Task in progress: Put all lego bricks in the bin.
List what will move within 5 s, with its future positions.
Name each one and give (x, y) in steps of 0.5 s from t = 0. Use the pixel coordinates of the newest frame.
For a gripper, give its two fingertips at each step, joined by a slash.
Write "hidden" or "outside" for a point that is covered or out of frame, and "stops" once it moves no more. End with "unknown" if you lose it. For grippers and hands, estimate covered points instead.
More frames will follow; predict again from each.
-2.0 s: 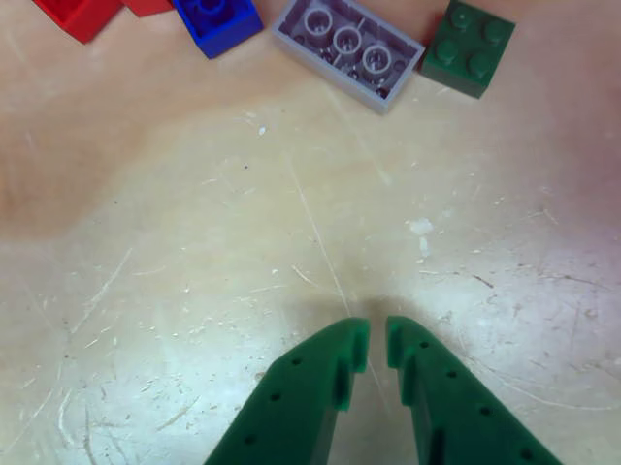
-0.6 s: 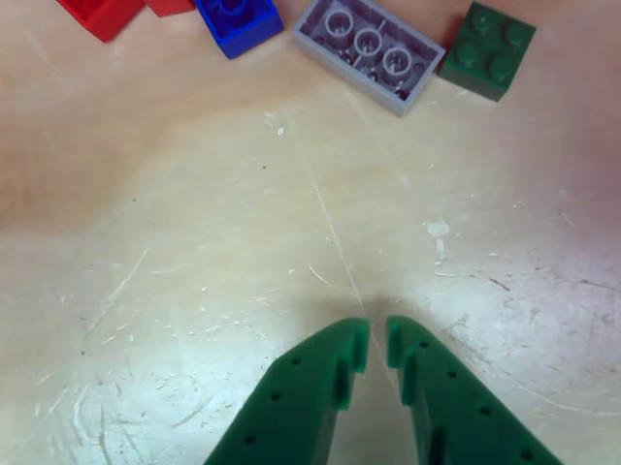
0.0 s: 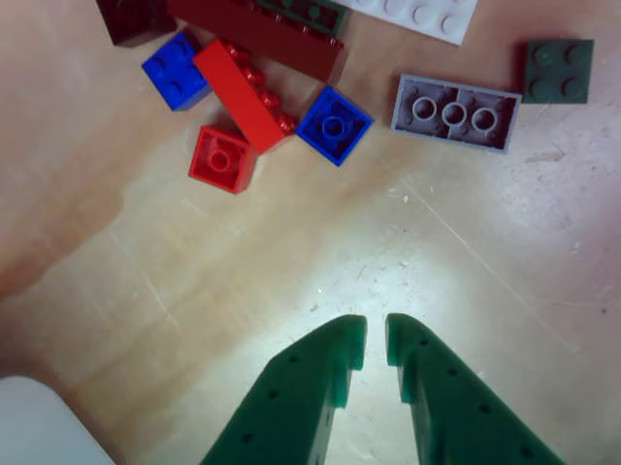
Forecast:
small red square brick: (222, 160) (281, 248) (341, 335) (348, 341) hidden hidden hidden hidden hidden (245, 199) hidden
long red brick: (244, 95) (300, 174) (356, 254) hidden hidden hidden (349, 289) (334, 283) (363, 276) (362, 278) hidden
small blue square brick: (334, 126) (415, 205) (497, 284) hidden hidden hidden (446, 344) (413, 358) (417, 351) hidden (520, 217)
small blue square brick: (180, 71) (220, 155) (260, 239) hidden hidden hidden (276, 250) (249, 233) (254, 246) hidden (374, 155)
black 2x4 brick: (131, 10) (146, 70) (161, 130) hidden hidden hidden (244, 135) (227, 92) (222, 120) hidden (335, 70)
blue 2x4 brick: hidden hidden (291, 31) hidden hidden hidden (388, 108) (398, 67) (380, 21) hidden (432, 2)
long brown brick: (258, 31) (313, 104) (369, 176) hidden hidden hidden (391, 237) (397, 226) (450, 215) hidden (504, 91)
gray 2x4 brick: (456, 113) (528, 178) (600, 242) hidden hidden hidden (557, 370) (549, 394) (551, 387) hidden (600, 205)
narrow green brick: (304, 10) (370, 74) (437, 138) hidden hidden hidden (449, 233) (461, 228) (498, 209) hidden (535, 79)
white 2x6 brick: (408, 8) (473, 47) (539, 87) hidden hidden hidden (537, 232) (544, 238) (547, 224) hidden (579, 85)
gray square brick: hidden hidden (574, 10) hidden hidden hidden (594, 177) (612, 185) (613, 170) hidden (615, 24)
green gripper: (360, 318)/(392, 316) (310, 314)/(392, 317) (260, 310)/(393, 318) (295, 314)/(394, 319) (273, 316)/(394, 319) (213, 317)/(393, 318) (153, 318)/(393, 318) (212, 314)/(392, 318) (329, 315)/(393, 317) (288, 320)/(393, 318) (89, 335)/(392, 316)

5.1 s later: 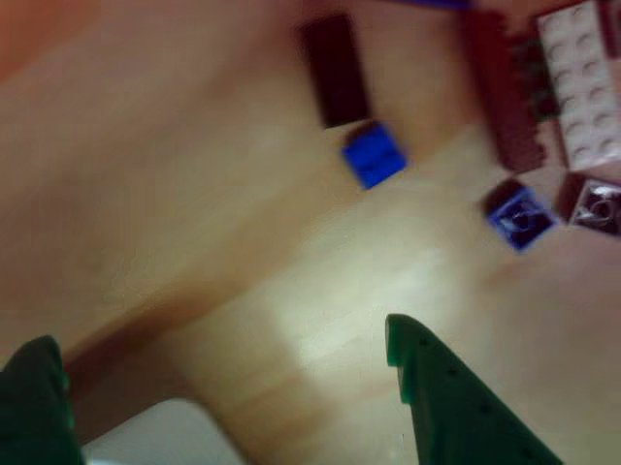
small red square brick: hidden hidden hidden hidden hidden (232, 150) hidden hidden hidden hidden (247, 169)
long red brick: hidden hidden hidden hidden hidden (364, 304) hidden hidden hidden hidden (342, 344)
small blue square brick: (520, 217) (404, 266) (303, 297) (303, 325) (351, 344) (347, 330) hidden hidden hidden hidden (361, 274)
small blue square brick: (374, 155) (220, 253) (97, 313) (144, 267) (322, 108) hidden (368, 219) (311, 282) (336, 308) (334, 308) (292, 268)
black 2x4 brick: (335, 70) (135, 180) (14, 259) (81, 210) (260, 37) hidden (320, 130) (294, 165) (304, 178) (310, 186) hidden
blue 2x4 brick: (432, 2) (169, 47) (10, 78) (3, 85) hidden hidden (410, 21) (453, 75) (483, 96) (502, 109) hidden
long brown brick: (504, 91) (314, 144) (158, 176) (220, 141) (442, 21) hidden (506, 147) (503, 260) (516, 297) (524, 320) hidden
gray 2x4 brick: (600, 205) (516, 222) (418, 227) (460, 199) (600, 99) hidden (614, 279) (585, 436) hidden hidden hidden
green square brick: hidden (595, 150) (516, 130) (501, 139) hidden hidden hidden hidden hidden hidden hidden
narrow green brick: (535, 79) (347, 113) (191, 135) (252, 105) (473, 3) hidden (544, 132) (551, 261) (568, 302) (578, 327) hidden
white 2x6 brick: (579, 85) (404, 97) (256, 103) (319, 83) (537, 14) hidden (587, 134) (592, 274) (598, 321) (602, 349) hidden
gray square brick: (615, 24) (428, 11) (253, 9) (218, 12) hidden hidden hidden hidden hidden hidden hidden
green gripper: (49, 338)/(392, 316) (135, 320)/(392, 316) (191, 313)/(392, 316) (255, 311)/(393, 316) (303, 313)/(394, 317) (235, 311)/(392, 317) (87, 330)/(392, 318) (152, 318)/(393, 318) (249, 315)/(394, 318) (271, 314)/(394, 318) (183, 317)/(393, 317)

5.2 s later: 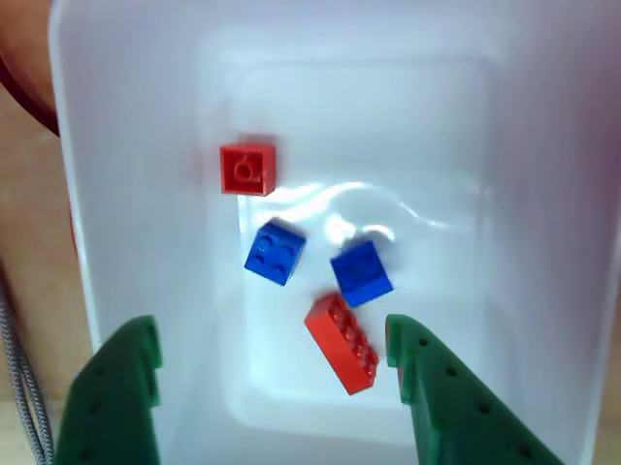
small red square brick: (247, 169) hidden hidden hidden hidden (226, 219) hidden hidden hidden hidden (249, 239)
long red brick: (342, 344) hidden hidden hidden hidden (336, 401) hidden hidden hidden hidden (334, 395)
small blue square brick: (361, 274) hidden hidden hidden hidden (368, 312) hidden hidden hidden hidden hidden
small blue square brick: (276, 252) hidden hidden hidden hidden (217, 318) hidden hidden hidden hidden (258, 322)
black 2x4 brick: hidden (319, 288) (336, 291) (353, 294) (335, 299) (316, 305) hidden hidden hidden hidden (320, 308)
blue 2x4 brick: hidden (425, 197) (442, 193) (501, 139) hidden hidden (375, 174) (311, 262) (335, 278) (350, 276) (353, 275)
long brown brick: hidden (509, 335) (519, 352) (555, 304) hidden hidden (410, 331) (310, 417) (296, 437) (373, 437) hidden
narrow green brick: hidden (548, 325) (565, 354) (582, 382) hidden hidden (445, 327) (349, 441) (331, 451) hidden hidden
white 2x6 brick: hidden (594, 331) (604, 357) (613, 383) hidden hidden (486, 339) (393, 446) (382, 454) (480, 432) hidden
gray square brick: hidden hidden hidden hidden hidden hidden (555, 312) hidden hidden (565, 448) hidden
green gripper: (147, 318)/(392, 317) (156, 317)/(392, 317) (232, 314)/(393, 317) (307, 312)/(395, 318) (225, 316)/(393, 317) (126, 322)/(392, 317) (105, 325)/(393, 318) (111, 325)/(392, 317) (264, 315)/(392, 317) (304, 312)/(394, 317) (307, 313)/(395, 318)

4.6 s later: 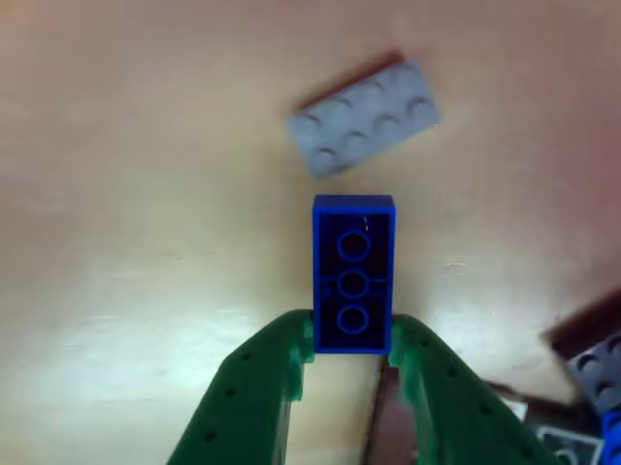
small red square brick: hidden (249, 239) hidden hidden hidden hidden hidden hidden hidden hidden (163, 427)
blue 2x4 brick: (353, 275) (353, 275) hidden hidden hidden hidden hidden hidden hidden hidden (303, 434)
long brown brick: (393, 436) hidden hidden hidden (327, 191) (394, 167) (392, 199) (344, 268) (302, 319) (362, 325) (362, 325)
gray 2x4 brick: hidden hidden hidden hidden (483, 374) (555, 339) hidden hidden hidden hidden hidden
narrow green brick: hidden hidden hidden hidden (381, 171) (458, 115) (468, 151) (433, 249) (408, 324) (466, 358) hidden
white 2x6 brick: (505, 426) hidden hidden hidden (438, 197) (510, 171) (502, 220) (440, 319) (390, 398) (441, 441) hidden
gray square brick: (565, 448) hidden hidden hidden (523, 142) (583, 120) hidden hidden hidden (539, 441) hidden
green gripper: (307, 312)/(395, 317) (307, 313)/(395, 318) (276, 312)/(394, 318) (245, 311)/(393, 318) (255, 312)/(393, 318) (324, 316)/(393, 317) (318, 317)/(393, 317) (260, 315)/(392, 317) (240, 312)/(392, 318) (326, 315)/(395, 318) (306, 316)/(395, 317)

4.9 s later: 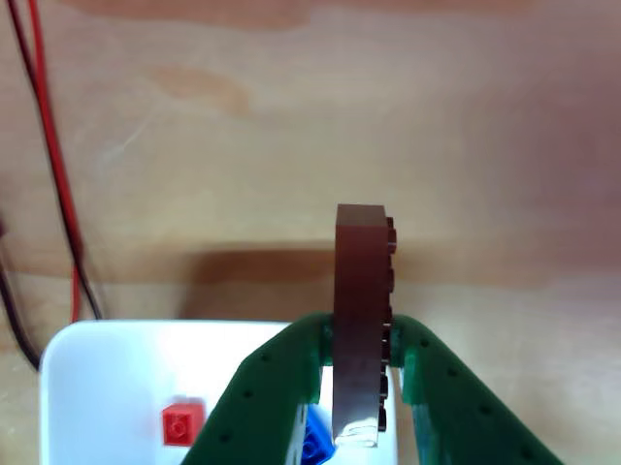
small red square brick: (182, 424) (85, 436) (8, 446) hidden hidden hidden hidden (82, 143) hidden hidden hidden
blue 2x4 brick: (303, 434) hidden hidden hidden hidden hidden hidden (250, 97) hidden hidden hidden
long brown brick: (362, 325) hidden hidden hidden hidden hidden hidden (237, 256) hidden hidden hidden
gray 2x4 brick: hidden hidden (555, 202) (330, 216) (286, 297) (308, 314) (340, 307) (366, 297) hidden hidden hidden
green square brick: hidden hidden hidden (441, 168) (401, 260) (470, 239) hidden hidden (284, 277) (327, 316) (350, 330)
narrow green brick: hidden hidden (585, 23) (136, 12) (130, 19) (193, 16) hidden hidden (6, 176) hidden (288, 172)
white 2x6 brick: hidden hidden (542, 67) (253, 44) (205, 84) (266, 76) hidden hidden (66, 192) (47, 237) (282, 213)
gray square brick: hidden hidden hidden (274, 3) (282, 16) (350, 10) hidden hidden (92, 113) (65, 158) (308, 148)
green gripper: (326, 316)/(395, 317) (224, 318)/(394, 318) (148, 319)/(393, 318) (161, 316)/(393, 317) (188, 314)/(393, 318) (225, 311)/(395, 317) (173, 317)/(394, 317) (125, 322)/(392, 317) (170, 316)/(393, 316) (271, 312)/(392, 316) (306, 313)/(394, 317)

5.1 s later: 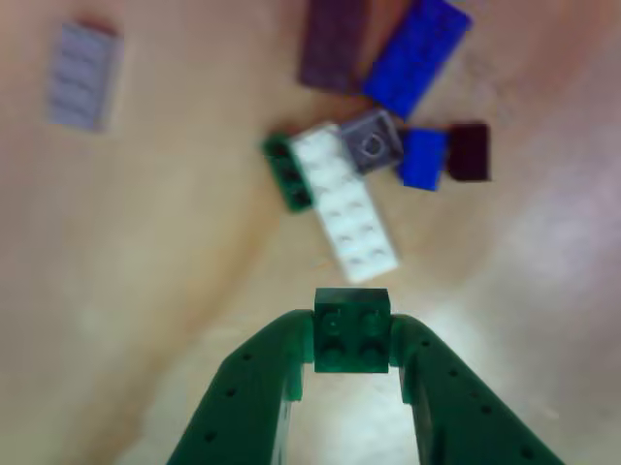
small red square brick: hidden (175, 99) hidden hidden hidden hidden hidden hidden hidden (274, 218) hidden
long red brick: hidden (318, 306) hidden hidden hidden hidden hidden hidden hidden (395, 390) hidden
small blue square brick: hidden (374, 176) hidden hidden hidden hidden hidden hidden hidden (441, 274) hidden
small blue square brick: hidden (216, 217) hidden hidden hidden hidden hidden hidden hidden (308, 306) hidden
black 2x4 brick: hidden (297, 178) hidden hidden hidden hidden hidden hidden hidden (374, 274) hidden
blue 2x4 brick: hidden (375, 60) hidden hidden hidden hidden hidden hidden hidden (435, 182) (290, 455)
long brown brick: hidden (343, 242) hidden hidden hidden hidden hidden hidden hidden (417, 329) hidden
gray 2x4 brick: hidden (456, 315) hidden hidden hidden hidden hidden hidden hidden (520, 392) hidden
green square brick: (352, 330) (338, 316) hidden hidden hidden hidden hidden hidden hidden hidden hidden
narrow green brick: (288, 172) hidden (530, 113) (313, 251) (303, 347) (315, 334) (327, 321) (340, 308) (359, 317) (358, 318) hidden
white 2x6 brick: (343, 203) hidden (588, 142) (374, 294) (369, 389) (415, 378) (461, 367) (506, 357) (611, 170) hidden hidden
gray square brick: (371, 141) hidden (613, 85) (433, 243) (448, 306) (490, 312) (531, 318) (572, 325) hidden hidden hidden
green gripper: (308, 313)/(394, 317) (285, 312)/(392, 317) (139, 320)/(392, 317) (273, 311)/(392, 317) (279, 310)/(393, 316) (282, 310)/(393, 316) (285, 311)/(393, 316) (287, 311)/(393, 317) (328, 315)/(393, 317) (327, 315)/(393, 317) (89, 329)/(391, 317)

